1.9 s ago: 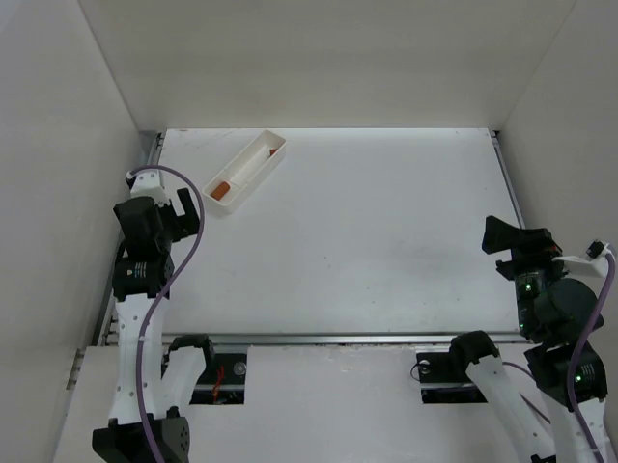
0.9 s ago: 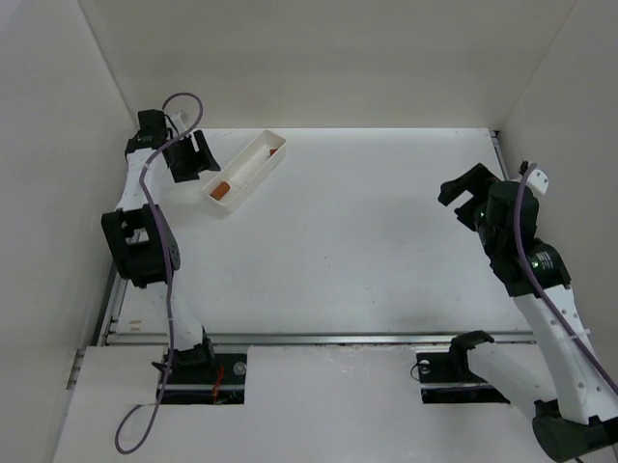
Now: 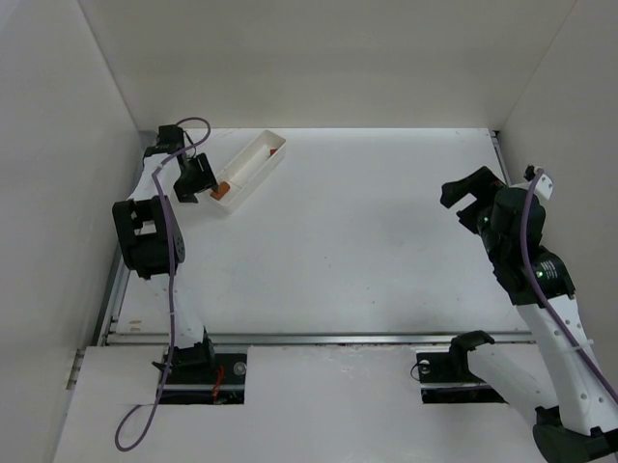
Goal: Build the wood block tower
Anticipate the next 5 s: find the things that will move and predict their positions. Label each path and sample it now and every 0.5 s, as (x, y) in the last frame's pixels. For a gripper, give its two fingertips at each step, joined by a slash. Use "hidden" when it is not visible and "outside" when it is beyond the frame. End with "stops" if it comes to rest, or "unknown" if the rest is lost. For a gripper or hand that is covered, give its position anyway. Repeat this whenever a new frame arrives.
white rectangular tray: (244, 171) (246, 173) (257, 188) (261, 179) (267, 172) (269, 168) (267, 165) (269, 166) (276, 169) (271, 167) (267, 170)
orange wooden cylinder: (220, 190) (220, 191) hidden (232, 182) (236, 179) hidden hidden (239, 167) (282, 180) hidden hidden
orange triangular wooden block: (273, 152) (275, 155) (286, 185) (292, 185) (296, 182) (291, 178) (283, 176) (282, 180) (292, 186) (287, 183) (283, 185)
robot's left gripper: (199, 200)/(217, 192) (209, 205)/(216, 202) (211, 203)/(213, 202) (213, 171)/(215, 171) (216, 157)/(218, 157) (211, 147)/(214, 147) (220, 140)/(222, 141) (229, 134)/(231, 135) (245, 138)/(246, 139) stops
robot's right gripper: (447, 184)/(474, 206) (449, 187)/(475, 209) (426, 186)/(453, 201) (379, 201)/(408, 208) (367, 217)/(396, 225) (354, 233)/(384, 237) (339, 235)/(369, 237) (333, 237)/(363, 239) (327, 239)/(356, 241) (326, 248)/(355, 249) (322, 248)/(352, 250)

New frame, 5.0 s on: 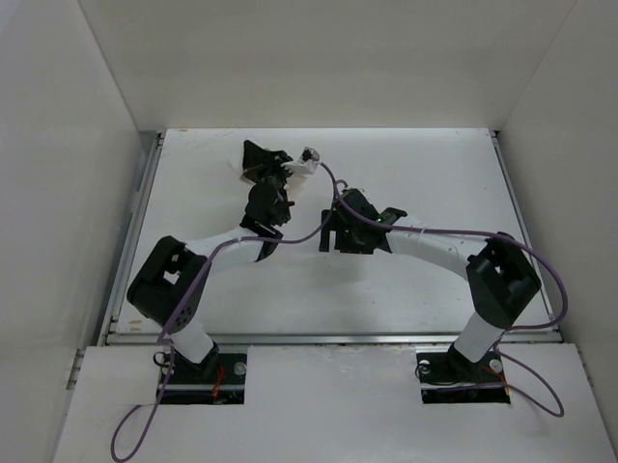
white rectangular tray: (267, 172) (271, 180) (272, 177) (267, 165) (269, 174) (271, 177) (271, 177) (270, 177) (272, 174) (270, 173) (260, 201)
orange wooden cylinder: hidden hidden (347, 215) (370, 223) (398, 234) (424, 243) (422, 244) (420, 245) (416, 243) (401, 239) (383, 229)
orange triangular wooden block: (284, 186) (291, 208) hidden (290, 183) (296, 187) (298, 192) (285, 194) (272, 197) (280, 210) (312, 234) (312, 234)
robot's left gripper: (247, 141)/(249, 142) (261, 152)/(262, 153) (269, 151)/(270, 153) (228, 137)/(230, 138) (226, 151)/(228, 152) (227, 155)/(229, 155) (235, 142)/(236, 144) (274, 150)/(274, 151) (270, 142)/(270, 143) (234, 143)/(236, 145) (210, 194)/(212, 194)
robot's right gripper: (321, 248)/(351, 250) (332, 258)/(361, 262) (346, 258)/(376, 265) (363, 177)/(392, 188) (381, 226)/(410, 235) (412, 236)/(434, 247) (418, 242)/(427, 246) (417, 244)/(426, 248) (415, 241)/(424, 246) (396, 236)/(406, 239) (374, 226)/(384, 227)

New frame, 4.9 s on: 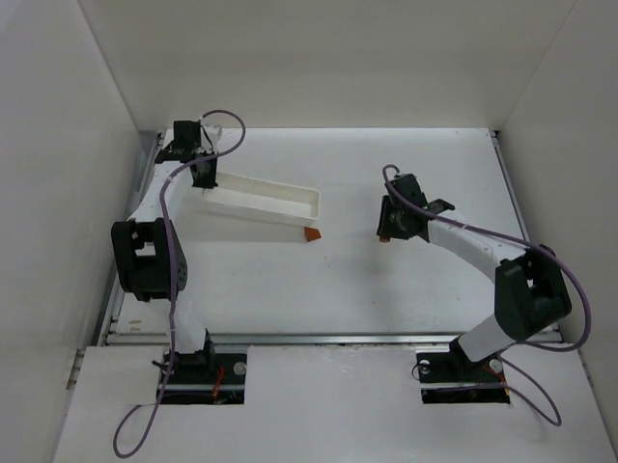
white rectangular tray: (262, 200) (256, 206) (245, 203) (235, 195) stops
orange wooden cylinder: (385, 233) (375, 216) (367, 208) (358, 211) (341, 216) (327, 219) (323, 218) (323, 218) (323, 218) (318, 214) (310, 208)
robot's left gripper: (211, 184)/(213, 185) (207, 203)/(209, 203) (193, 204)/(195, 204) (173, 214)/(203, 201) (225, 123)/(257, 137) (300, 169)/(319, 189) (312, 196)/(328, 218) (317, 200)/(330, 217) (323, 208)/(328, 215) (321, 208)/(326, 216) (313, 201)/(319, 208)
robot's right gripper: (380, 232)/(389, 233) (365, 211)/(374, 210) (358, 211)/(367, 210) (350, 217)/(359, 215) (338, 224)/(347, 218) (315, 224)/(324, 217) (314, 220)/(324, 213) (314, 221)/(323, 214) (314, 220)/(324, 214) (312, 219)/(322, 213) (302, 225)/(332, 207)

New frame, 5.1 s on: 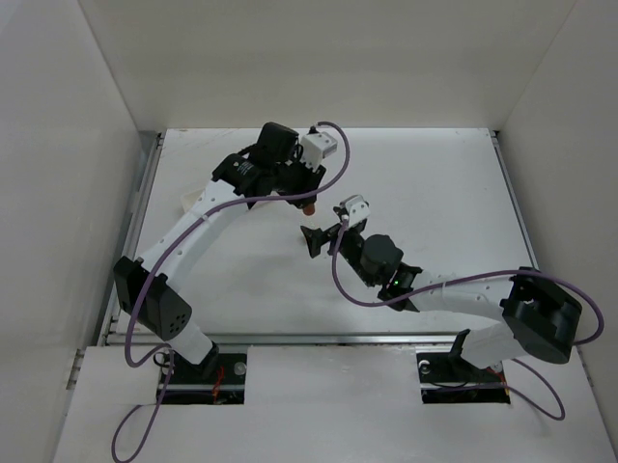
orange wooden cylinder: (308, 206) hidden hidden hidden hidden hidden hidden hidden hidden (343, 224) (343, 224)
robot's left gripper: (308, 192)/(315, 199) (305, 171)/(313, 177) (336, 199)/(343, 205) (336, 208)/(343, 213) (340, 212)/(347, 217) (343, 216)/(350, 221) (338, 214)/(352, 225) (337, 208)/(357, 223) (331, 196)/(359, 213) (277, 170)/(310, 186) (278, 224)/(304, 245)
robot's right gripper: (302, 225)/(332, 207) (339, 230)/(370, 218) (373, 229)/(406, 223) (377, 231)/(411, 227) (380, 232)/(414, 228) stops

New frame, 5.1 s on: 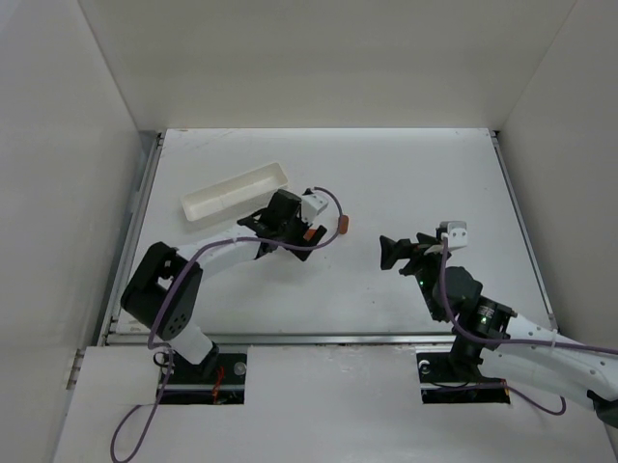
robot's left gripper: (285, 226)/(310, 248) (291, 228)/(312, 245) (299, 226)/(313, 238) (303, 232)/(309, 236) (297, 224)/(314, 241) (297, 206)/(306, 231) (305, 215)/(304, 241) (311, 219)/(310, 244) (309, 225)/(310, 240) (311, 222)/(312, 238) (311, 226)/(312, 235)

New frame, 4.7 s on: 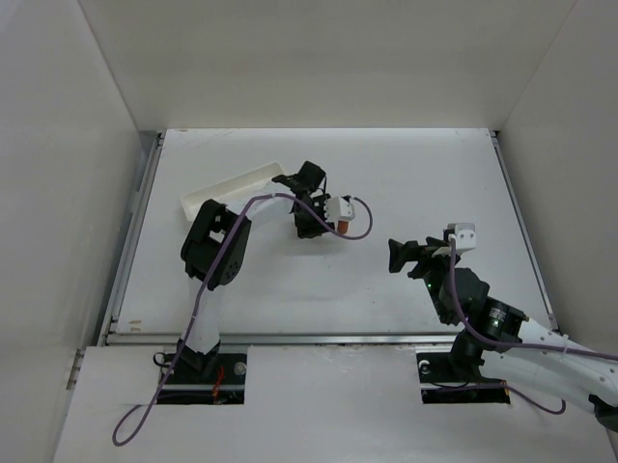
orange triangular wooden block: hidden hidden (306, 230) (306, 212) (309, 191) (313, 188) (321, 193) (323, 195) (325, 196) (322, 204) (322, 205)
robot's left gripper: (312, 222)/(313, 236) (311, 228)/(311, 236) (300, 226)/(302, 234) (294, 202)/(297, 209) (305, 187)/(307, 190) (314, 186)/(314, 189) (321, 193)/(321, 196) (326, 199)/(325, 202) (325, 197)/(324, 201) (323, 207)/(321, 211) (322, 207)/(321, 212)
robot's right gripper: (390, 239)/(425, 236) (390, 239)/(425, 237) (389, 240)/(424, 238) (381, 243)/(414, 238) (347, 232)/(377, 224) (327, 206)/(350, 208) (326, 198)/(342, 200) (327, 197)/(340, 200) (323, 202)/(335, 204) (323, 199)/(334, 200) (323, 208)/(336, 209)

